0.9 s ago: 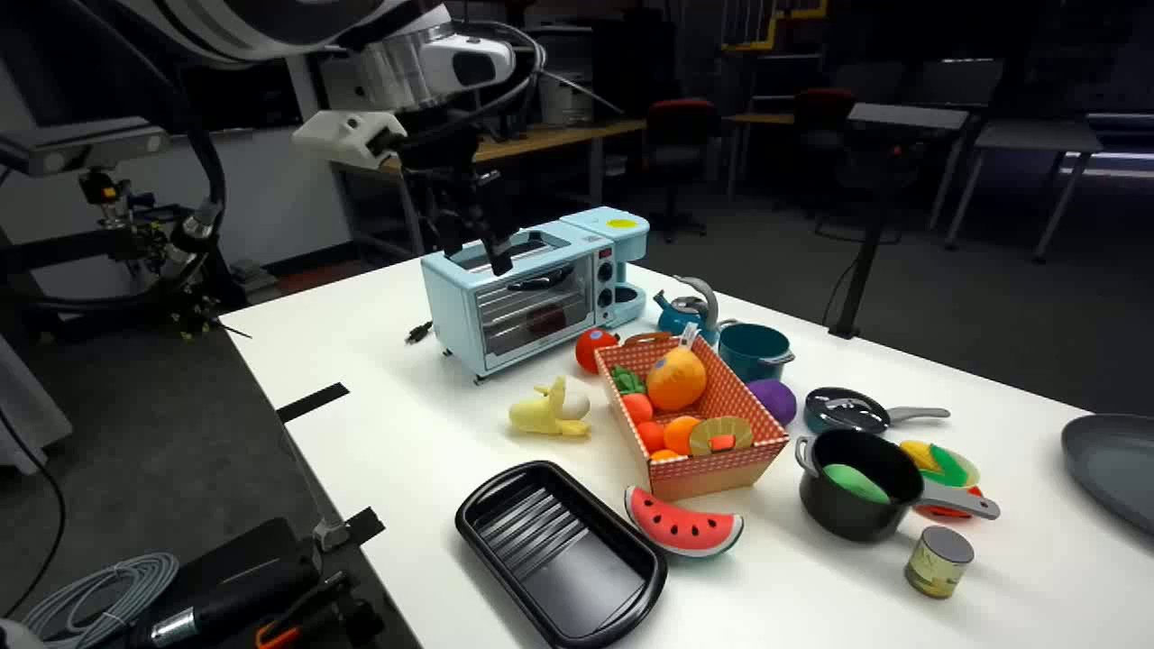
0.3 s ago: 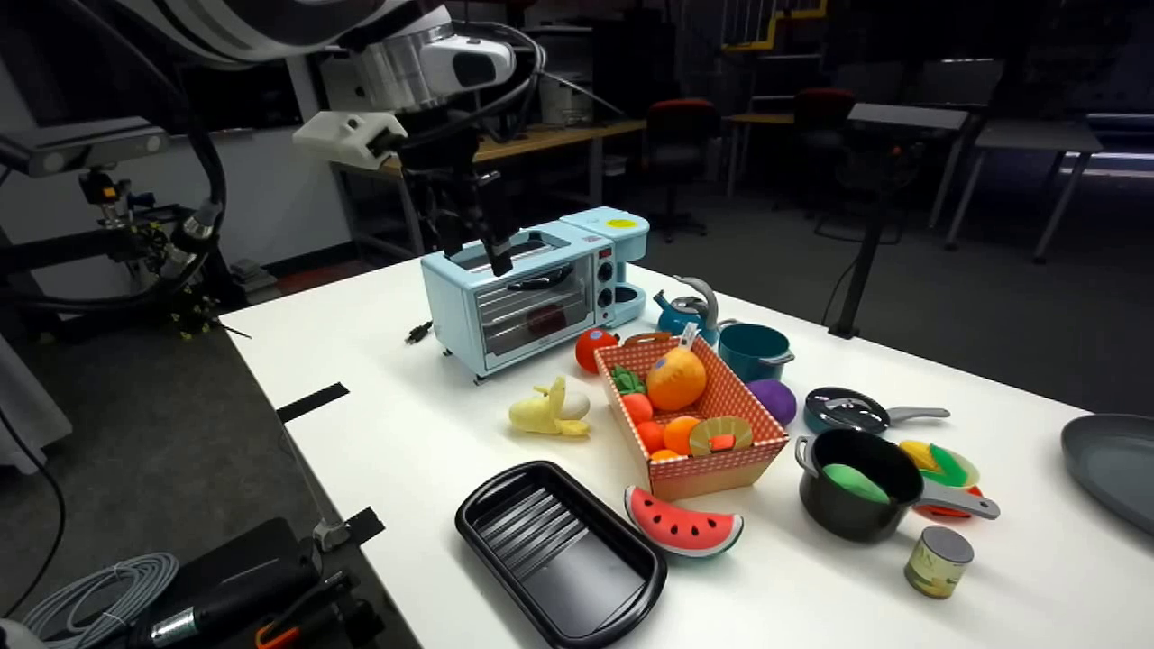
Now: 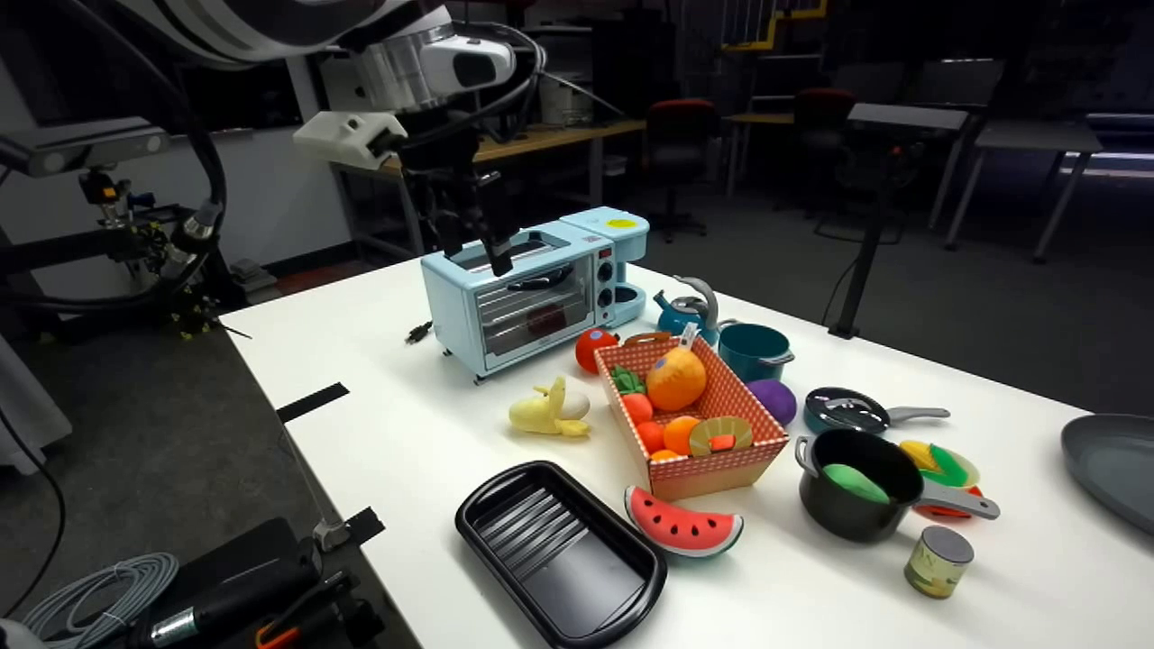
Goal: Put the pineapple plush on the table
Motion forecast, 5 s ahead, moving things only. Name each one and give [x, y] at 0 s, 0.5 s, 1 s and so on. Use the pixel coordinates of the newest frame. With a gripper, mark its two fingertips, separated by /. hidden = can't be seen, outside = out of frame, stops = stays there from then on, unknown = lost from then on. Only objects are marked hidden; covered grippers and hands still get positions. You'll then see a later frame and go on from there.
orange pineapple plush: [669, 379] [669, 379] [669, 379] [673, 378] [678, 377] [682, 377] [686, 377] [691, 359] [700, 305] [735, 276] [782, 332]
toy pineapple ring: [721, 436] [721, 436] [721, 436] [712, 432] [702, 429] stops
yellow-orange toy fruit: [667, 463] [667, 463] [667, 463] [661, 457] [656, 450] stops
black robot gripper: [453, 254]/[501, 272] [510, 260]/[557, 278] [611, 315]/[656, 341] [629, 335]/[674, 356] [647, 354]/[692, 372] [664, 370]/[705, 384] [673, 370]/[695, 382] [682, 350]/[691, 361] [691, 295]/[699, 305] [721, 266]/[726, 276] [761, 317]/[765, 332]

